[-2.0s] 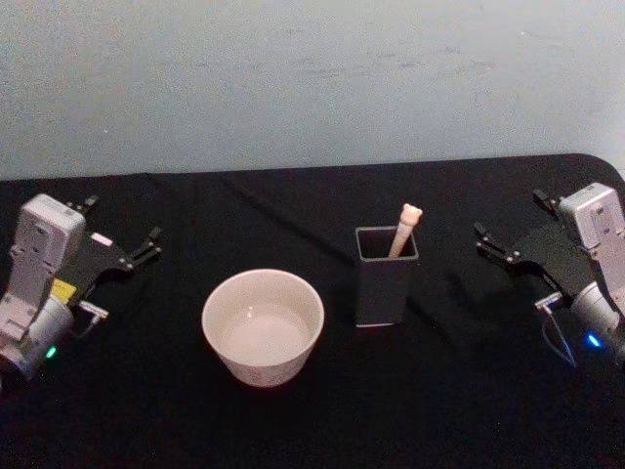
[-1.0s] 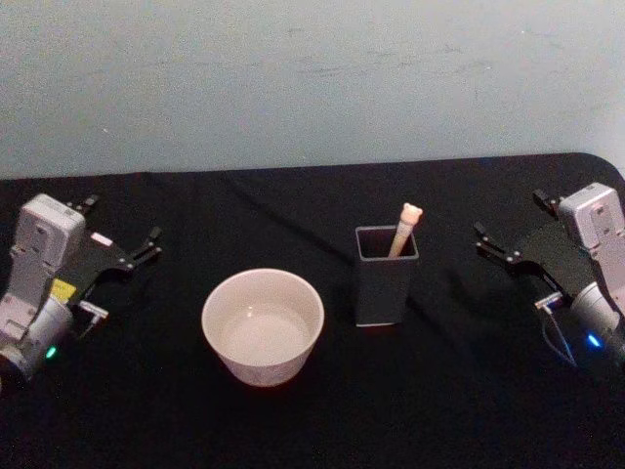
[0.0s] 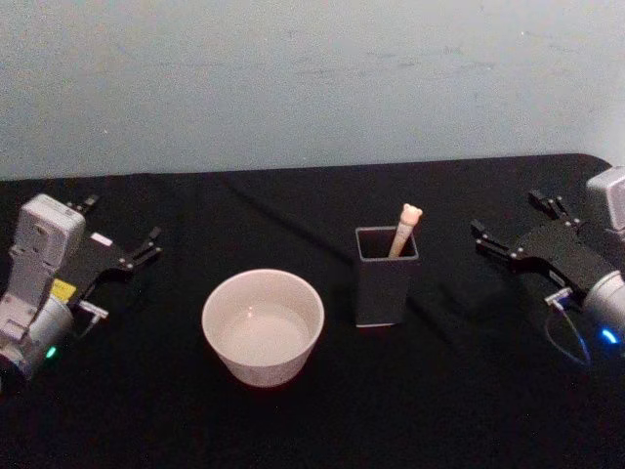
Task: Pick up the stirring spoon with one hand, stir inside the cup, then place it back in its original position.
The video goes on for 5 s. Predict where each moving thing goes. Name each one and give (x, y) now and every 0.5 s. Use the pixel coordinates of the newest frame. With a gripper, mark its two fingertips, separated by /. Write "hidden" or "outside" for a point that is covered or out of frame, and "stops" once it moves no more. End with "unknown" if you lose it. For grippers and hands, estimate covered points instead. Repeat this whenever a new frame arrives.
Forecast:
metal spoon with cream bear handle: (393, 258) (393, 258) (393, 258) (393, 258) (393, 258) (393, 258) (393, 258) (393, 258) (394, 259) (394, 258) (400, 236)
robot's right gripper: (480, 226)/(534, 196) (451, 246)/(498, 212) (411, 244)/(454, 211) (388, 235)/(431, 204) (385, 232)/(428, 203) (385, 233)/(428, 204) (387, 230)/(424, 206) (397, 224)/(415, 212) (402, 221)/(412, 215) (402, 222)/(412, 215) (409, 197)/(419, 191)

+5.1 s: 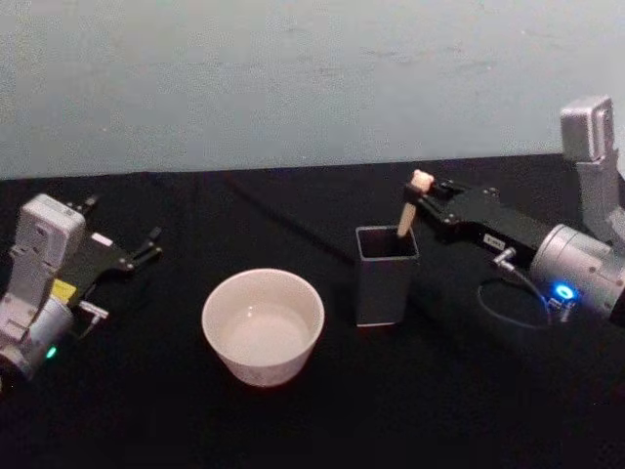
metal spoon with cream bear handle: (401, 231) (404, 187) (379, 172) (323, 216) (283, 268) (254, 289) (247, 279) (271, 271) (298, 288) (261, 319) (244, 288)
robot's right gripper: (413, 189)/(423, 183) (426, 140)/(436, 134) (406, 106)/(416, 100) (332, 173)/(341, 164) (286, 226)/(295, 216) (249, 251)/(257, 240) (236, 239)/(245, 229) (274, 222)/(283, 213) (297, 249)/(305, 238) (258, 283)/(265, 270) (232, 259)/(240, 248)

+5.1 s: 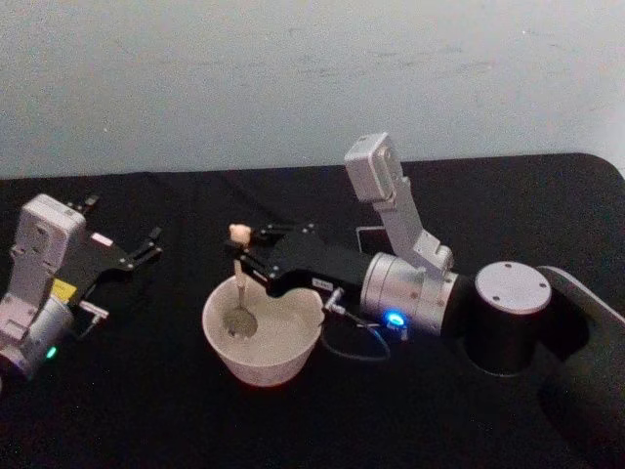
metal spoon with cream bear handle: (240, 282) (275, 265) (292, 283) (268, 299) (256, 289) (278, 291) (288, 291) (256, 282) (267, 264) (288, 276) (293, 277)
robot's right gripper: (233, 246)/(242, 236) (271, 210)/(281, 202) (300, 241)/(309, 231) (256, 267)/(265, 256) (248, 230)/(257, 222) (290, 220)/(299, 212) (288, 261)/(296, 251) (243, 265)/(252, 255) (255, 210)/(265, 203) (289, 226)/(299, 218) (276, 255)/(285, 245)

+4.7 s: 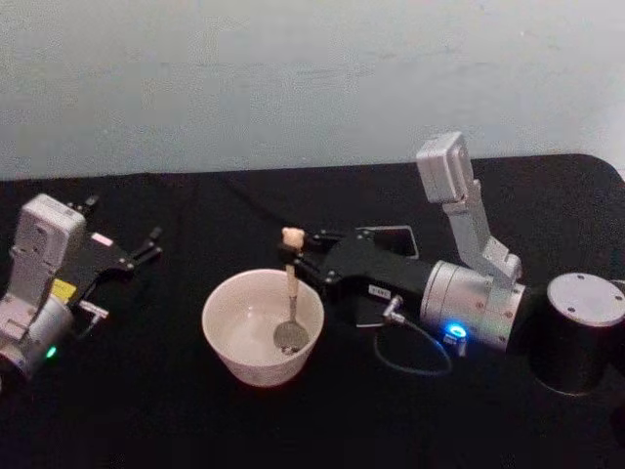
metal spoon with cream bear handle: (292, 291) (293, 267) (294, 243) (334, 198) (390, 181) (406, 188) (399, 217) (395, 240) (395, 248) (395, 252) (395, 257)
robot's right gripper: (287, 246)/(296, 237) (272, 249)/(281, 239) (284, 206)/(293, 198) (348, 136)/(358, 131) (421, 110)/(431, 106) (421, 136)/(431, 131) (406, 169)/(416, 164) (397, 198)/(406, 192) (396, 204)/(405, 199) (393, 205)/(407, 197) (381, 210)/(416, 190)

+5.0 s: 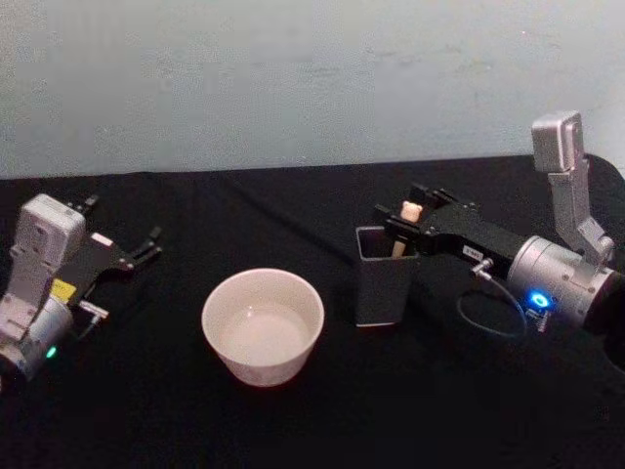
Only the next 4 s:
robot's right gripper: (381, 210)/(416, 190) (403, 148)/(456, 128) (470, 117)/(536, 102) (471, 184)/(532, 168) stops

